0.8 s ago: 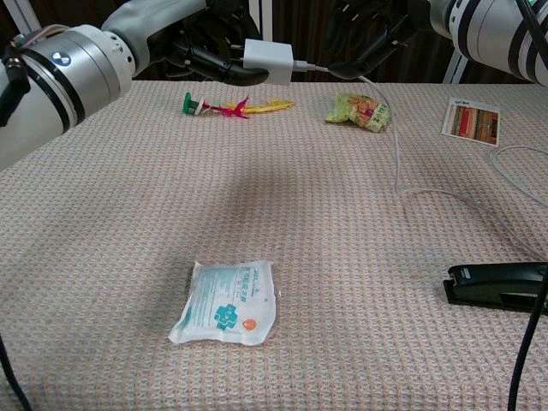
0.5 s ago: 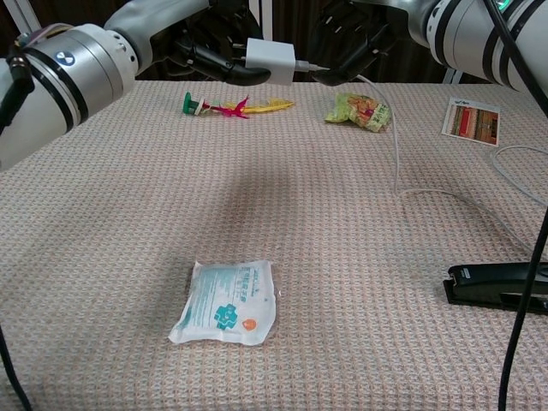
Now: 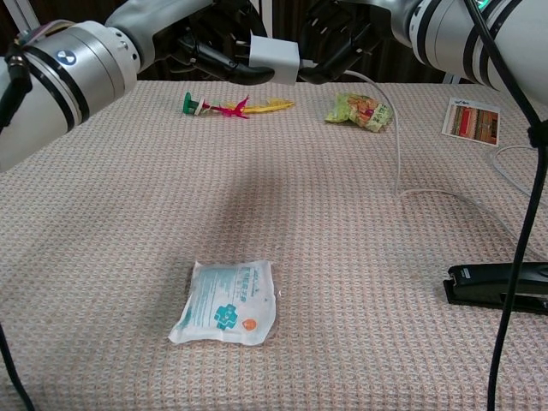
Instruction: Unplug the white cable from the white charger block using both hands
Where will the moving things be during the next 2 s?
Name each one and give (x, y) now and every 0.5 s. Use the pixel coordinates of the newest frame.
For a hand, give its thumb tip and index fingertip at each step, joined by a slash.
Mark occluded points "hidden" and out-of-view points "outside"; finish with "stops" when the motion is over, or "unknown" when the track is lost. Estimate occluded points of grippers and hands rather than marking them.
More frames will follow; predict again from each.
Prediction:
white charger block: (275, 60) (272, 62) (257, 72) (230, 111) (218, 148)
white cable: (398, 176) (405, 176) (415, 176) (421, 182) (417, 188)
left robot hand: (272, 73)/(263, 44) (270, 74)/(260, 45) (255, 85)/(245, 55) (223, 124)/(222, 93) (205, 163)/(217, 128)
right robot hand: (301, 73)/(304, 55) (305, 71)/(308, 54) (328, 68)/(331, 52) (358, 83)/(361, 68) (356, 109)/(359, 95)

